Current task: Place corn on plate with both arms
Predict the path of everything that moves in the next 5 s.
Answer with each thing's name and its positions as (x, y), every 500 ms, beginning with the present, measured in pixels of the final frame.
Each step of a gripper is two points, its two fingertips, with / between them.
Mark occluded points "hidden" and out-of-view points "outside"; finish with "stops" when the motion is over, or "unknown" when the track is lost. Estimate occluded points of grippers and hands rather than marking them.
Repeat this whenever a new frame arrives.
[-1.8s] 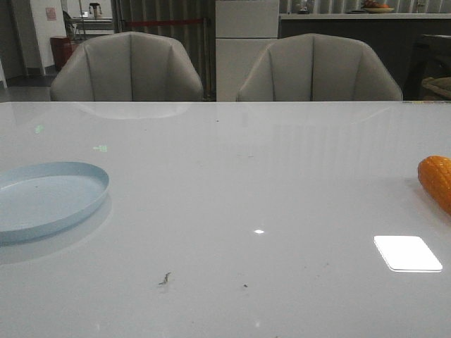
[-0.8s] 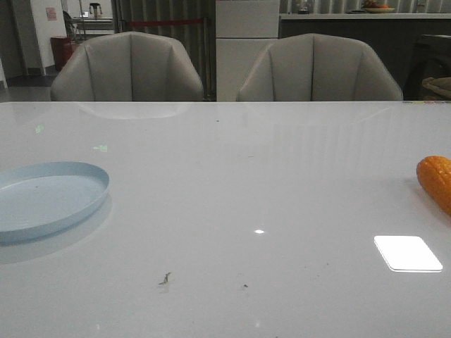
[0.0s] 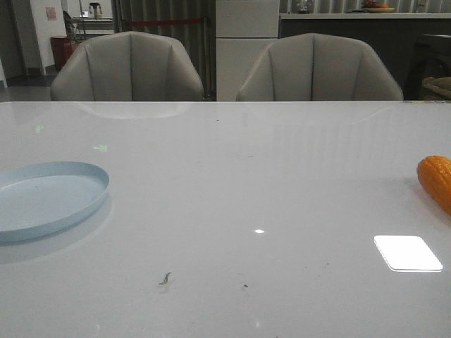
light blue plate: (30, 201) (30, 201) (30, 201) (30, 201) (30, 201) (30, 201) (30, 201) (30, 201) (31, 199) (75, 149) (161, 144)
robot's left gripper: outside outside outside outside outside outside outside outside outside (1, 141)/(10, 139) (97, 136)/(105, 134)

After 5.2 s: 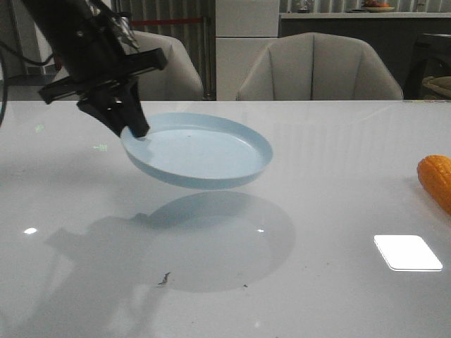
light blue plate: (197, 151) (242, 209) (242, 215) stops
orange corn cob: (450, 187) (450, 187) (450, 187) (450, 187) (450, 187) (450, 187) (450, 187) (450, 187) (450, 187) (447, 179) (314, 111)
robot's left gripper: (133, 138)/(141, 136) (177, 192)/(185, 191) (161, 200)/(188, 200) (160, 110)/(183, 113) (46, 11)/(72, 11) outside outside outside outside stops
robot's right gripper: outside outside outside outside outside outside outside outside (440, 182)/outside (434, 180)/outside (289, 116)/(320, 116)

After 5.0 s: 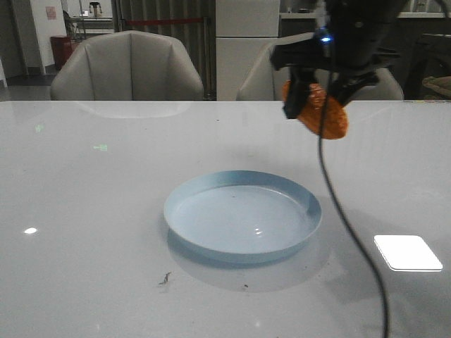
orange corn cob: (316, 109) (245, 179) (241, 208) stops
robot's right gripper: (293, 116)/(323, 115) (216, 208)/(250, 200) (203, 172)/(245, 164) outside outside outside stops

